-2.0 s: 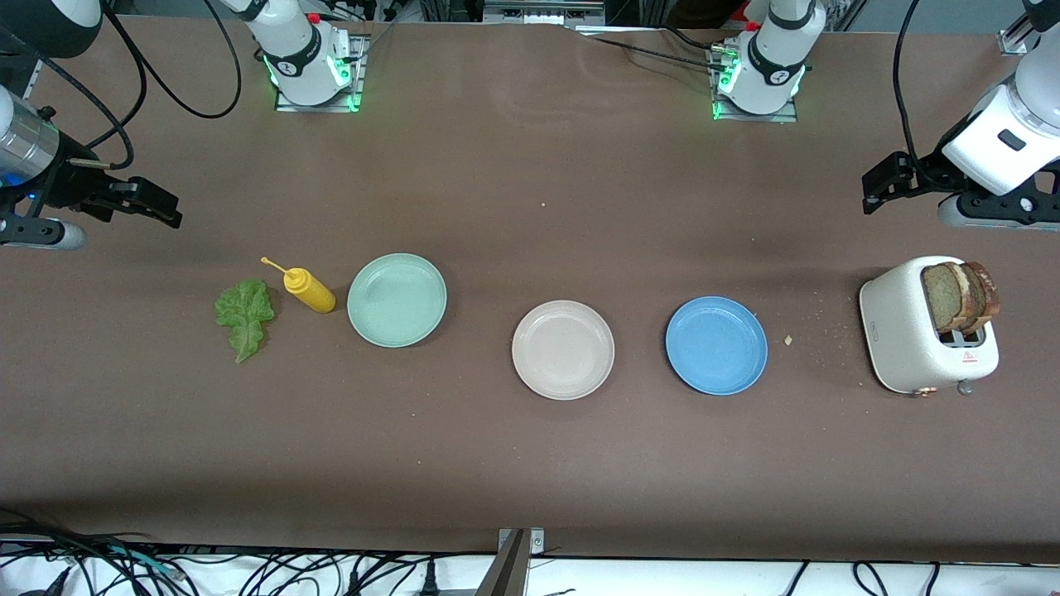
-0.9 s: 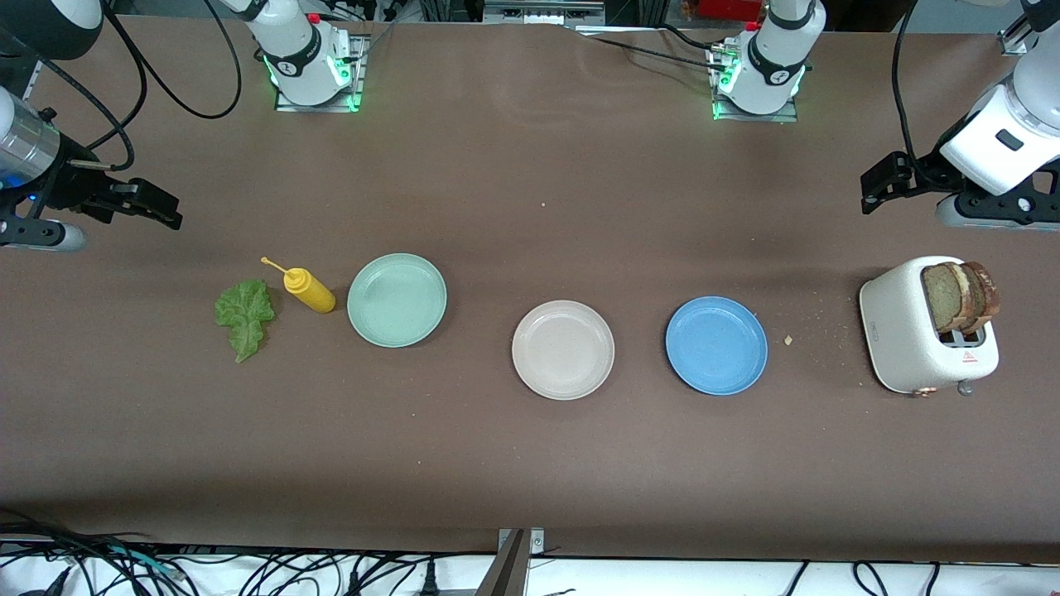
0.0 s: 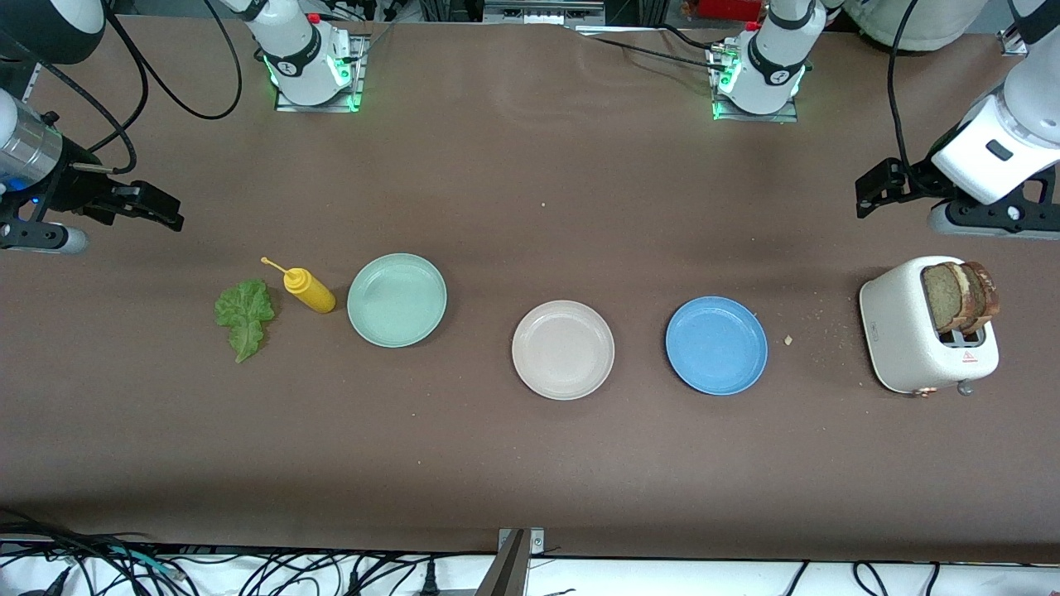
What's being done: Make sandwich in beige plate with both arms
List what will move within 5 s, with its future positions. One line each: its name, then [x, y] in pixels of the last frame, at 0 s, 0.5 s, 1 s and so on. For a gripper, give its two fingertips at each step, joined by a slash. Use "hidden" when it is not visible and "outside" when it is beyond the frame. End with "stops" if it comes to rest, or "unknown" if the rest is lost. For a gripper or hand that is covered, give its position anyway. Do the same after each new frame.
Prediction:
light brown bread slice: [944, 298] [944, 298] [944, 298] [944, 298] [944, 298] [944, 298] [946, 297] [926, 298] [871, 304] [807, 308] [702, 311]
robot's left gripper: [861, 210]/[930, 215] [871, 230]/[939, 232] [895, 272]/[958, 269] [902, 296]/[961, 297] [919, 299]/[976, 303] [917, 298]/[967, 302] [941, 285]/[951, 285] [978, 277]/[983, 277] [962, 283]/[967, 285] [820, 282]/[824, 284] [690, 294]/[692, 296]

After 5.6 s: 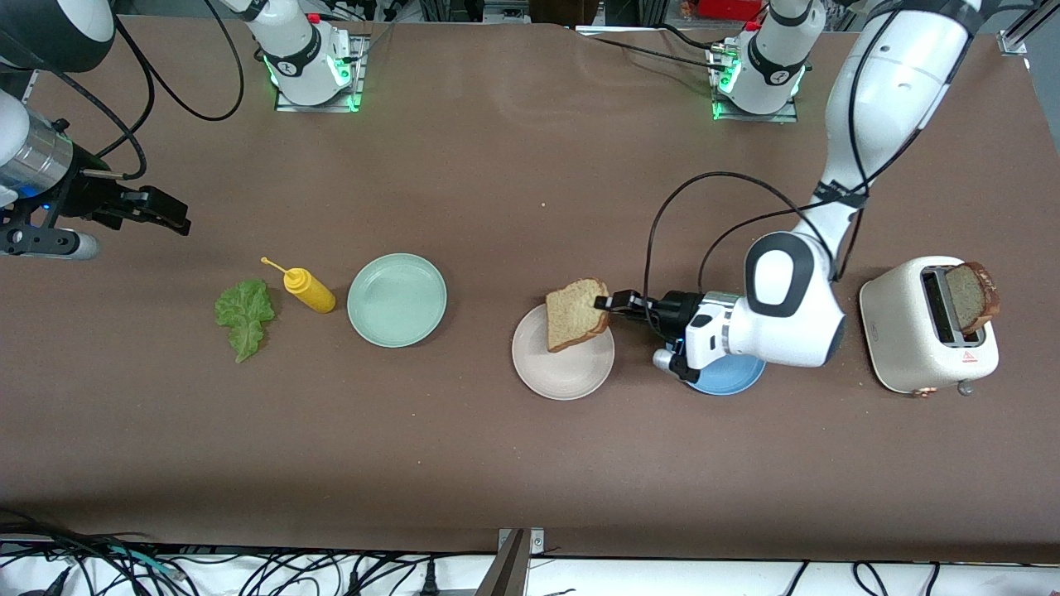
light brown bread slice: [576, 315] [570, 326] [565, 337] [566, 346] stops
robot's left gripper: [597, 301]/[599, 302] [589, 323]/[590, 325] [577, 322]/[580, 325] [591, 322]/[604, 344] [620, 324]/[640, 357] [658, 315]/[689, 350] [714, 265]/[751, 305] [801, 219]/[856, 253] [846, 207]/[912, 228] [852, 199]/[919, 219] [865, 188]/[933, 206]

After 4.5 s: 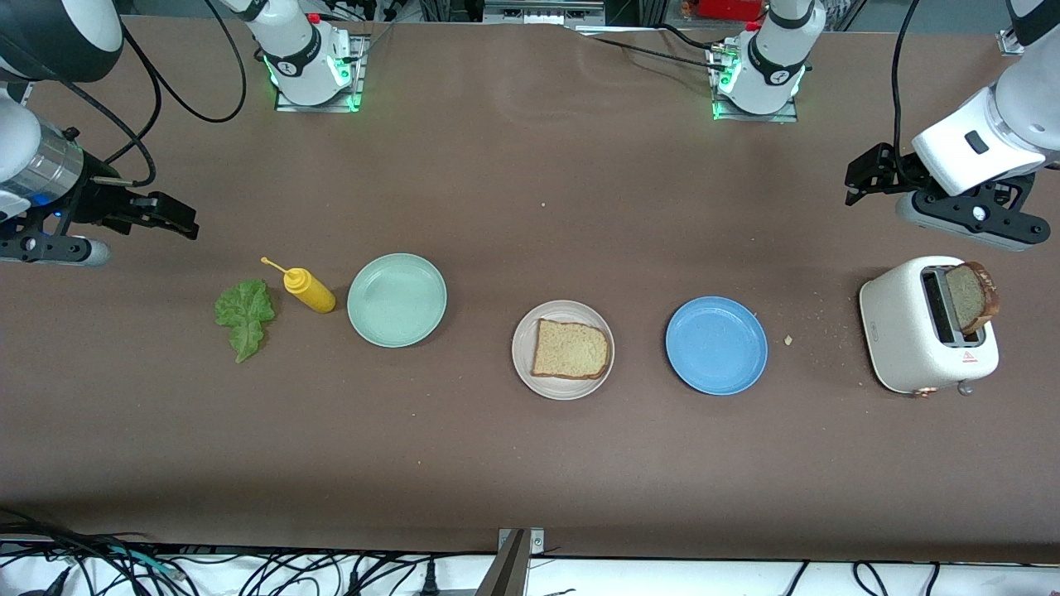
robot's left gripper: [852, 199]/[919, 219] [865, 188]/[933, 206] [860, 180]/[929, 197] [849, 175]/[919, 193] stops
robot's right gripper: [130, 228]/[191, 233] [141, 231]/[202, 233] [158, 233]/[220, 227] [179, 238]/[233, 214] [181, 245]/[227, 208] [189, 250]/[226, 204] [195, 262]/[222, 210] [201, 272]/[216, 217] [216, 287]/[219, 235] [219, 290]/[218, 239] [229, 292]/[227, 244]

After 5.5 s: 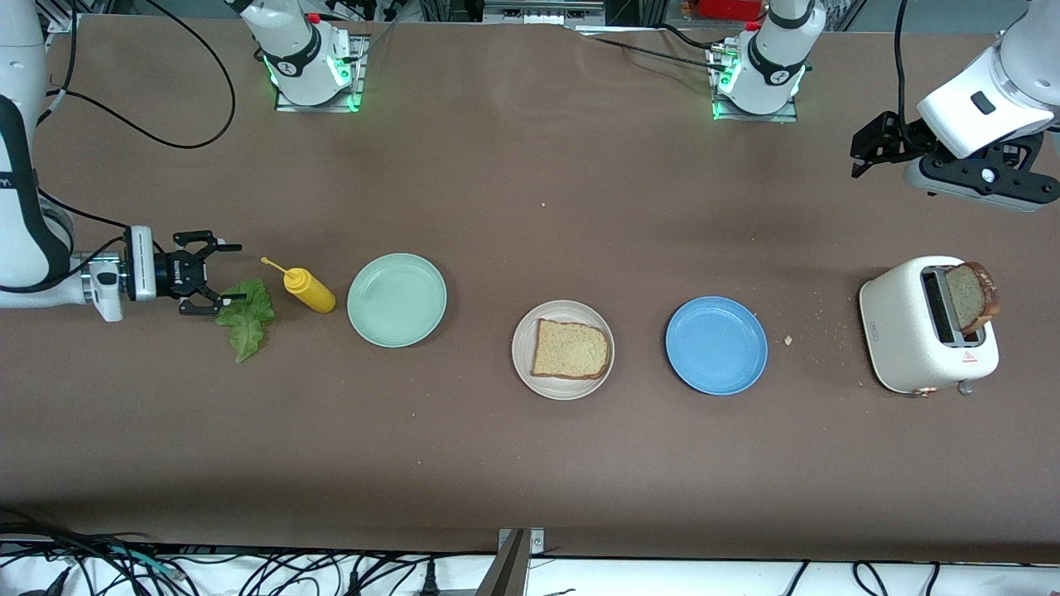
yellow mustard bottle: [308, 290] [308, 290] [308, 290] [308, 290] [308, 290] [308, 294] [302, 301] [296, 309] [298, 319] [307, 330] [344, 338]
robot's right gripper: [246, 293]/[242, 249] [263, 299]/[259, 257] [281, 306]/[279, 264] [304, 312]/[302, 270] [318, 316]/[316, 274] [328, 309]/[327, 284] [325, 309]/[325, 295] [315, 317]/[315, 301] [307, 324]/[308, 307] [318, 330]/[322, 314] [346, 335]/[353, 321]

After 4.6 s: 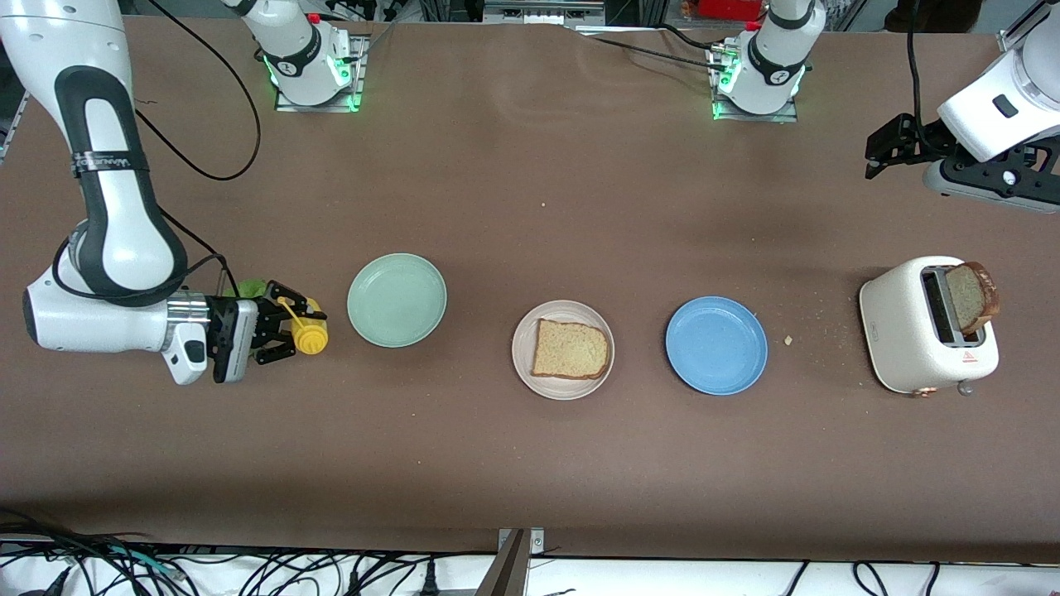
yellow mustard bottle: [308, 331] [350, 339] [406, 330] [439, 302] [472, 286] [477, 291] [480, 297] [467, 300] [452, 302] [427, 303] [391, 296]
robot's right gripper: [321, 331]/[325, 316] [352, 336]/[360, 322] [394, 324]/[404, 311] [428, 309]/[437, 295] [460, 297]/[464, 284] [468, 303]/[470, 291] [468, 309]/[471, 296] [456, 309]/[463, 296] [433, 303]/[444, 288] [416, 296]/[425, 280] [373, 295]/[378, 277]

